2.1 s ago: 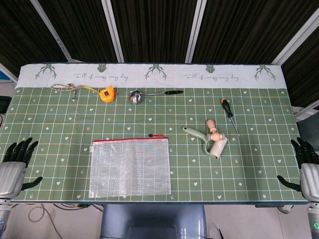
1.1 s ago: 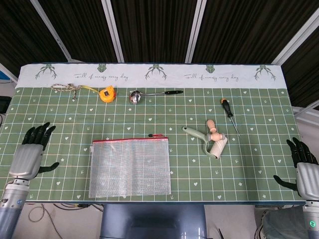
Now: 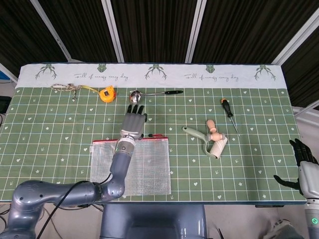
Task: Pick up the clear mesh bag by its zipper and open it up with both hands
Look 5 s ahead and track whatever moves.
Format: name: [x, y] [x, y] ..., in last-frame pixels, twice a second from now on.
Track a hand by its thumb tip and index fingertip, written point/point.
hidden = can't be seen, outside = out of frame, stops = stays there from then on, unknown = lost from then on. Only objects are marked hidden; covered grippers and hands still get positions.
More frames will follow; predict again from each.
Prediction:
clear mesh bag with red zipper: [130, 167] [130, 167] [130, 167] [130, 167] [130, 168] [130, 167] [130, 166] [136, 157] [147, 149] [151, 146] [153, 145]
left robot hand: [143, 135]/[146, 119] [149, 136]/[151, 125] [151, 136]/[152, 129] [151, 136]/[152, 133] [151, 136]/[152, 134] [154, 133]/[155, 131] [159, 128]/[160, 125] [165, 113]/[167, 110] [172, 104]/[174, 100] [173, 102]/[175, 99] [174, 101]/[176, 98]
right robot hand: [274, 176]/[290, 140] [274, 176]/[291, 140] [275, 176]/[291, 141] [275, 176]/[292, 141] [275, 176]/[292, 141] [274, 176]/[292, 141] [274, 176]/[292, 141] [272, 174]/[291, 139] [252, 161]/[270, 128] [221, 143]/[231, 115] [185, 128]/[190, 114]

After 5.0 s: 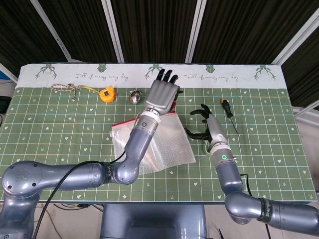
clear mesh bag with red zipper: [153, 145] [155, 143] [155, 143] [155, 143] [155, 143] [155, 142] [156, 142] [159, 140] [162, 138] [166, 134] [166, 124]
left robot hand: [174, 101]/[176, 98] [176, 100]/[178, 97] [176, 99]/[178, 96] [175, 99]/[177, 96] [176, 98]/[178, 96] [175, 99]/[177, 96] [170, 100]/[171, 97] [161, 101]/[163, 98] [155, 102]/[157, 99] [152, 102]/[153, 99] [142, 100]/[143, 97]
right robot hand: [185, 128]/[190, 114] [178, 121]/[181, 111] [173, 118]/[177, 111] [173, 116]/[176, 112] [173, 115]/[176, 111] [173, 114]/[175, 111] [173, 113]/[175, 110] [175, 110]/[177, 107] [178, 106]/[180, 103] [181, 102]/[184, 99] [189, 97]/[191, 94]

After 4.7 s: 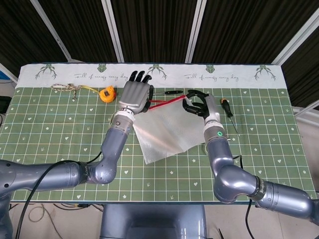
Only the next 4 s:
clear mesh bag with red zipper: [167, 130] [165, 121] [162, 113] [163, 110] [164, 109] [164, 112] [165, 118] stops
left robot hand: [150, 102]/[151, 99] [137, 99]/[138, 96] [122, 95]/[123, 92] [104, 92]/[105, 89] [98, 91]/[98, 88] [97, 95]/[98, 83] [100, 104]/[100, 74] [88, 121]/[88, 90] [74, 138]/[74, 106]
right robot hand: [184, 99]/[186, 96] [192, 96]/[194, 93] [199, 94]/[202, 91] [206, 94]/[209, 91] [208, 94]/[212, 91] [206, 98]/[216, 88] [201, 108]/[226, 83] [221, 126]/[244, 97] [239, 143]/[260, 110]

